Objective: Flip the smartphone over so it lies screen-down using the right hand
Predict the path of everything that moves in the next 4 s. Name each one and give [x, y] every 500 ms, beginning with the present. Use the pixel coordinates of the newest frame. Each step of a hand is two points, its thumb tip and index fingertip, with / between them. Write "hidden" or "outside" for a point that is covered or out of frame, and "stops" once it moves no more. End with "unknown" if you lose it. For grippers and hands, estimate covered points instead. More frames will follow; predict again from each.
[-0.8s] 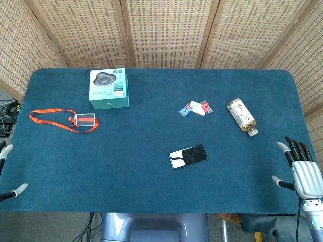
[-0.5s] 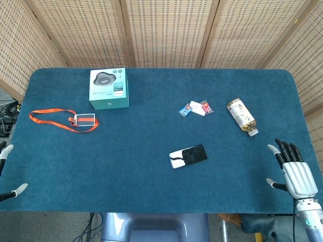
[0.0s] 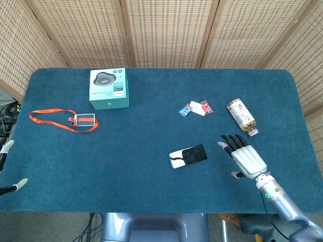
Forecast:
light blue smartphone: [188, 156] [188, 156] [188, 156] [188, 156] [186, 157] [180, 157] [174, 153] [179, 151] [196, 156]
left robot hand: [27, 179]/[13, 141] [28, 176]/[15, 138] [28, 175]/[15, 138] [28, 175]/[15, 138] [27, 175]/[14, 138] [27, 175]/[13, 138] [27, 176]/[14, 138] [30, 177]/[17, 139] [32, 179]/[21, 141]
right robot hand: [232, 173]/[219, 143] [197, 170]/[180, 145] [191, 170]/[173, 147] [187, 170]/[170, 149] [181, 170]/[168, 148] [174, 168]/[163, 146] [168, 163]/[161, 141] [180, 158]/[177, 136] [206, 158]/[206, 129]

